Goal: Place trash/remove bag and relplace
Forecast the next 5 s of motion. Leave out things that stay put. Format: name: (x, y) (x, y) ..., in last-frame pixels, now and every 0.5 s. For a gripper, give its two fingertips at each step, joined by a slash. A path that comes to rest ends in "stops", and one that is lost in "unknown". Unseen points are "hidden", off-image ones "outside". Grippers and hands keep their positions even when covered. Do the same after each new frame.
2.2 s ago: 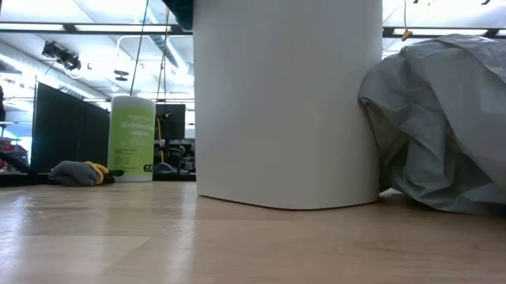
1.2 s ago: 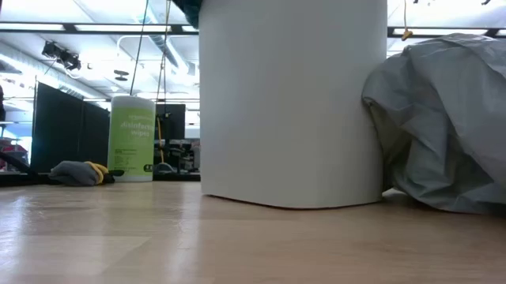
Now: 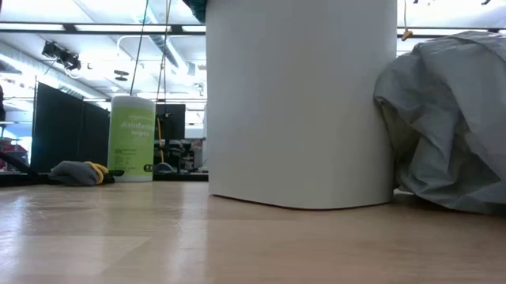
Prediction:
white trash bin: (301, 96) (307, 96) (311, 96) (311, 96) (312, 96) (314, 96) (316, 96) (319, 96) stops
grey trash bag: (458, 122) (461, 122) (464, 121) (465, 121) (465, 121) (466, 121) (467, 121) stops
teal bin liner: (197, 8) (201, 7) (205, 7) (205, 7) (206, 7) (208, 7) (210, 7) (213, 7) stops
robot's left gripper: (203, 18)/(203, 18) (208, 15)/(208, 15) (211, 14)/(211, 14) (211, 14)/(211, 14) (212, 13)/(212, 13) (212, 13)/(212, 13) (216, 11)/(216, 11) (217, 11)/(217, 11) stops

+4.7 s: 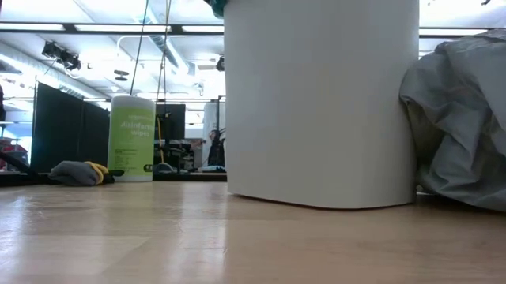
robot's right gripper: outside outside outside outside outside outside outside outside outside (394, 3)/(394, 3) outside

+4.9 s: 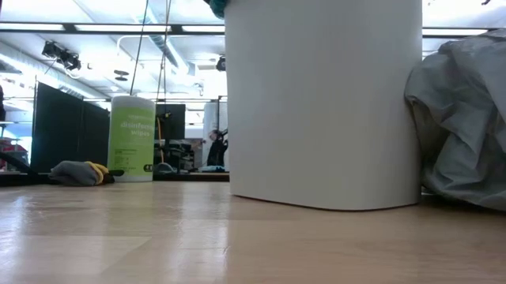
robot's left gripper: (219, 9)/(219, 9) (219, 9)/(219, 9) (219, 9)/(219, 9) (220, 11)/(220, 11) (225, 22)/(225, 22) (224, 22)/(224, 22) (224, 22)/(224, 22) (223, 22)/(223, 22) (213, 29)/(213, 28) stops
robot's right gripper: outside outside outside outside outside outside outside (416, 8)/(416, 8) outside outside outside

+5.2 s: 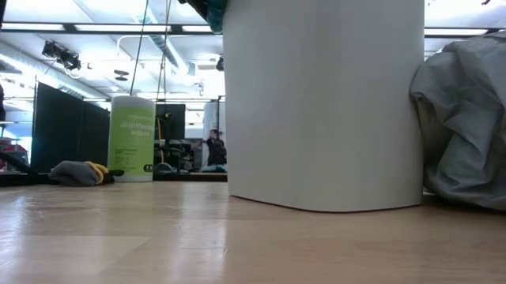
white trash bin: (324, 96) (324, 96) (324, 96) (324, 96) (324, 96) (329, 97) (338, 98) stops
grey trash bag: (475, 121) (475, 121) (475, 121) (475, 121) (475, 121) (482, 120) (490, 119) stops
robot's right gripper: outside outside (303, 9)/(303, 9) (303, 17)/(303, 17) (307, 35)/(307, 35) (310, 34)/(310, 34) (315, 27)/(315, 27) (331, 46)/(331, 46) (338, 33)/(338, 33) outside outside

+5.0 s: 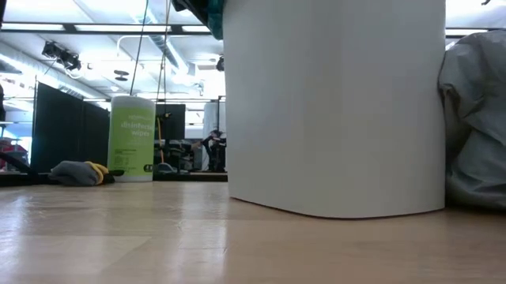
white trash bin: (335, 98) (335, 98) (335, 98) (338, 98) (330, 97) (327, 96) (327, 96) (324, 95) stops
grey trash bag: (489, 119) (489, 119) (489, 119) (489, 119) (484, 121) (478, 121) (474, 122) stops
teal bin liner: (215, 17) (215, 17) (215, 17) (218, 16) (217, 16) (218, 16) (223, 12) (221, 11) (220, 6) (216, 10) (215, 12)
robot's left gripper: (218, 34)/(218, 34) (218, 34)/(218, 34) (218, 34)/(218, 34) (222, 32)/(222, 32) (223, 31)/(223, 31) (223, 30)/(223, 30) (228, 34)/(229, 34) (210, 16)/(210, 16) outside (204, 4)/(205, 3) (197, 6)/outside

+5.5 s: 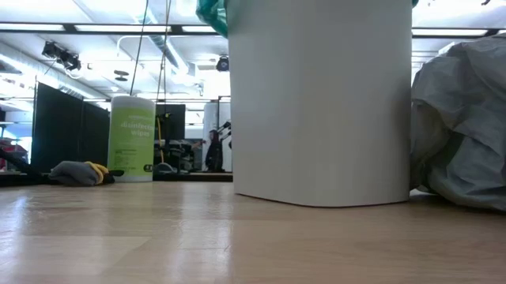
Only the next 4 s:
white trash bin: (320, 95) (315, 95) (315, 95) (310, 95) (308, 95) (296, 93) (290, 93) stops
teal bin liner: (213, 14) (212, 16) (221, 20) (217, 18) (217, 16) (271, 9) (283, 9) (285, 16) (285, 16)
robot's left gripper: outside outside (245, 16)/(245, 15) (241, 0)/outside outside outside outside (220, 52)/(220, 52) (221, 55)/(222, 54)
robot's right gripper: outside outside outside outside outside outside (316, 10)/(316, 10) outside outside

